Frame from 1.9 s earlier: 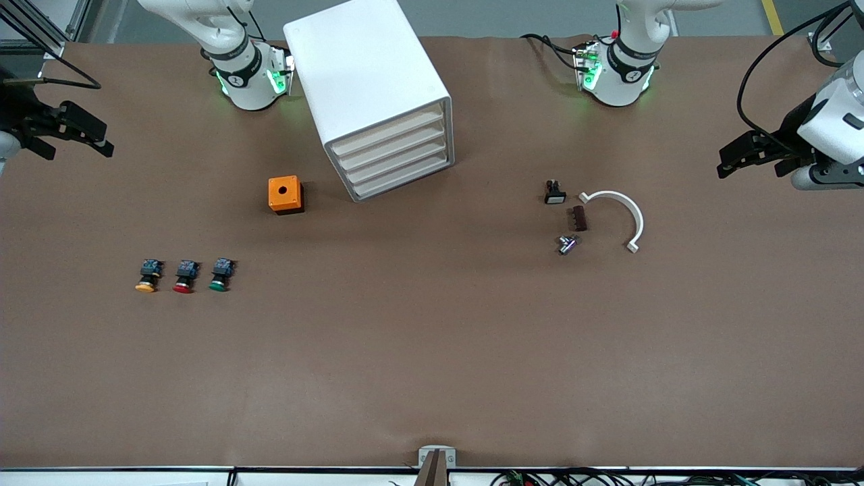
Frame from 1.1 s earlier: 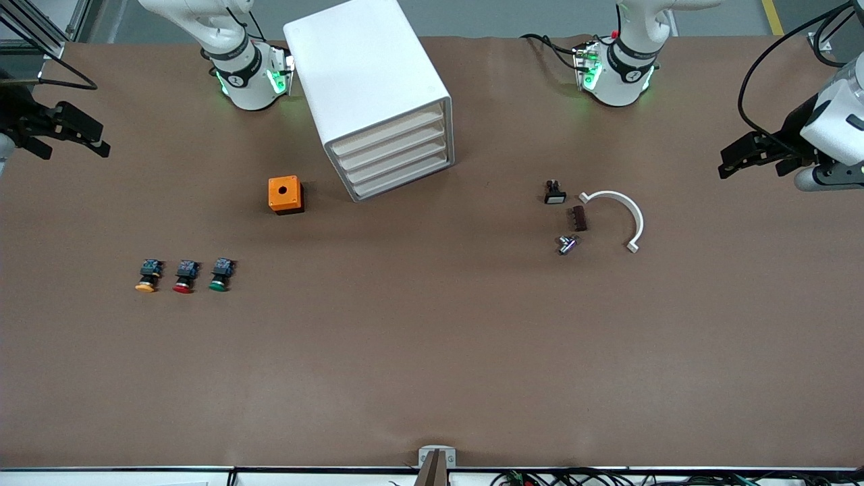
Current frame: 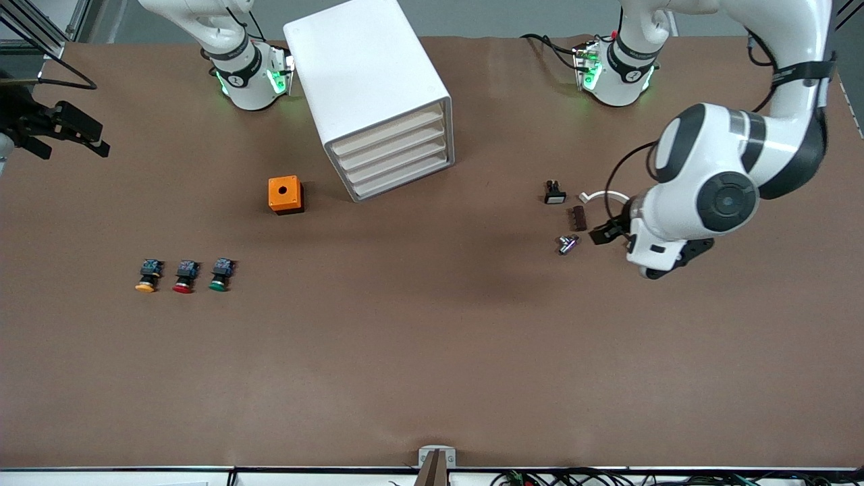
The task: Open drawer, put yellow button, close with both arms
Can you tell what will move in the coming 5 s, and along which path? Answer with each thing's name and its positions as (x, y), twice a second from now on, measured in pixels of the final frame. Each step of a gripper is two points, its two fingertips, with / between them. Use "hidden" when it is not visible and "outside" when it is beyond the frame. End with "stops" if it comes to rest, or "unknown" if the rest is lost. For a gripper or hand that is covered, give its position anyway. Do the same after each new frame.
white drawer: (365, 72) (365, 72) (365, 72) (365, 72) (365, 72) (365, 72) (365, 72) (365, 72) (365, 72) (371, 87) (381, 109)
robot's left gripper: (599, 232)/(636, 210) (537, 232)/(561, 198) (498, 221)/(509, 182) (475, 197)/(480, 162) (455, 181)/(456, 150) (438, 156)/(438, 143) (429, 139)/(429, 128) (421, 124)/(421, 112) (417, 115)/(417, 111) (422, 123)/(422, 120) (440, 151)/(440, 148)
robot's right gripper: (53, 155)/(106, 151) (50, 156)/(103, 152) (49, 156)/(103, 153) (49, 156)/(102, 153) (47, 156)/(100, 153) (47, 156)/(100, 153) (47, 156)/(100, 153) (52, 159)/(104, 156) (64, 211)/(110, 211) (63, 241)/(107, 242) (103, 260)/(141, 260)

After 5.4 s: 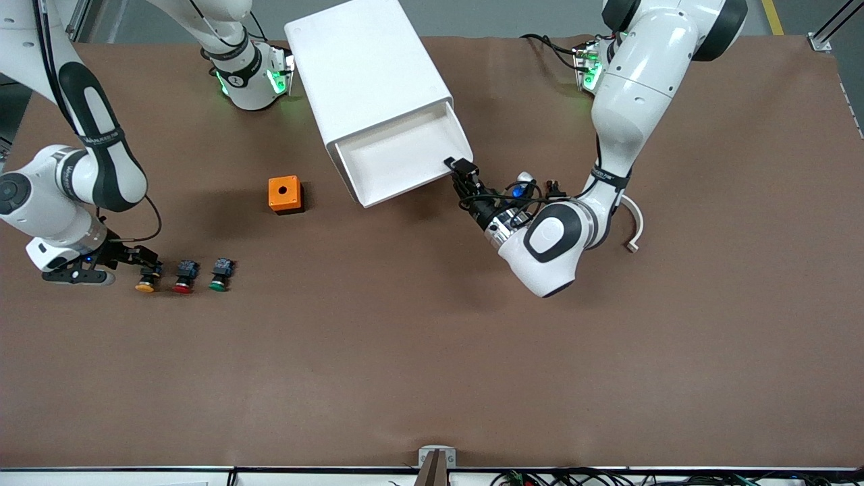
yellow push button: (149, 275) (149, 275) (149, 275) (149, 275) (149, 273) (152, 255) (190, 212) (272, 165) (333, 149) (379, 143) (399, 146)
robot's left gripper: (446, 161)/(446, 158) (450, 170)/(450, 167) (460, 190)/(461, 167) (457, 204)/(470, 169) (474, 224)/(500, 190) (474, 257)/(505, 228) (467, 273)/(500, 249) (462, 274)/(497, 252) (455, 269)/(491, 248) (454, 270)/(490, 249) (438, 257)/(476, 240)
robot's right gripper: (123, 270)/(160, 270) (135, 273)/(170, 273) (138, 273)/(172, 273) (145, 274)/(166, 273) (151, 271)/(165, 271) (144, 251)/(161, 253) (192, 193)/(209, 200) (279, 142)/(295, 153) (343, 120)/(357, 131) (391, 124)/(403, 136) (410, 127)/(422, 138)

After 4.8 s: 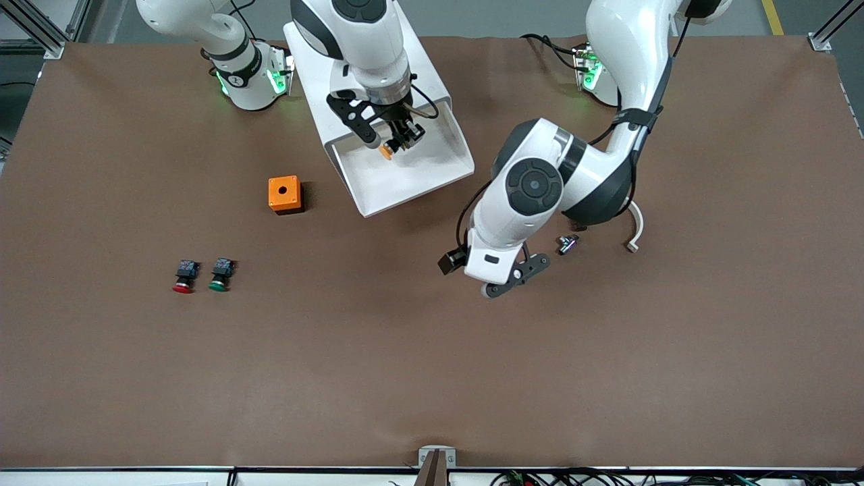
white drawer: (391, 134) (391, 134) (391, 134) (391, 134) (391, 134) (389, 128) (381, 113) (376, 100) (372, 89) (368, 81) (365, 75)
robot's left gripper: (450, 267)/(486, 247) (424, 245)/(463, 230) (417, 237)/(457, 224) (407, 226)/(447, 215) (409, 219)/(448, 208) (405, 201)/(444, 192) (398, 192)/(437, 184) (389, 180)/(427, 170) (379, 168)/(416, 158) (375, 159)/(411, 147) (370, 150)/(406, 139)
robot's right gripper: (403, 125)/(415, 136) (417, 130)/(429, 142) (424, 134)/(435, 146) (413, 121)/(445, 145) (367, 107)/(411, 119) (315, 132)/(365, 135) (221, 161)/(276, 158) (146, 184)/(201, 182) (63, 194)/(117, 192) (46, 195)/(99, 194) (36, 190)/(91, 189)

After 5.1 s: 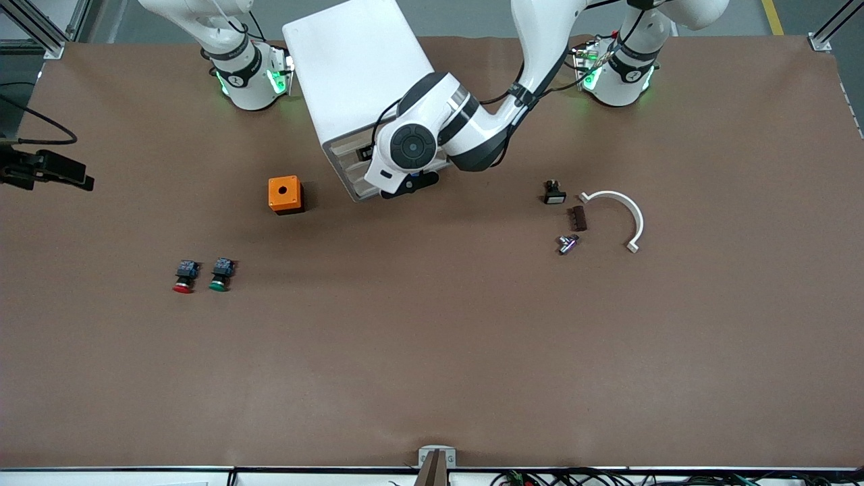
robot's left gripper: (370, 150)/(405, 138) (369, 151)/(405, 139) (388, 178)/(427, 171) (439, 190)/(481, 193) (532, 186)/(574, 196) (618, 187)/(662, 198) (683, 185)/(731, 197) (704, 181)/(757, 194) (725, 179)/(782, 181) (724, 179)/(782, 181) (738, 182)/(794, 182)
robot's right gripper: (37, 184)/(91, 183) (31, 164)/(84, 164) (38, 162)/(91, 162) (42, 157)/(95, 157) (43, 157)/(95, 157) (57, 159)/(110, 157) (54, 161)/(107, 158) stops

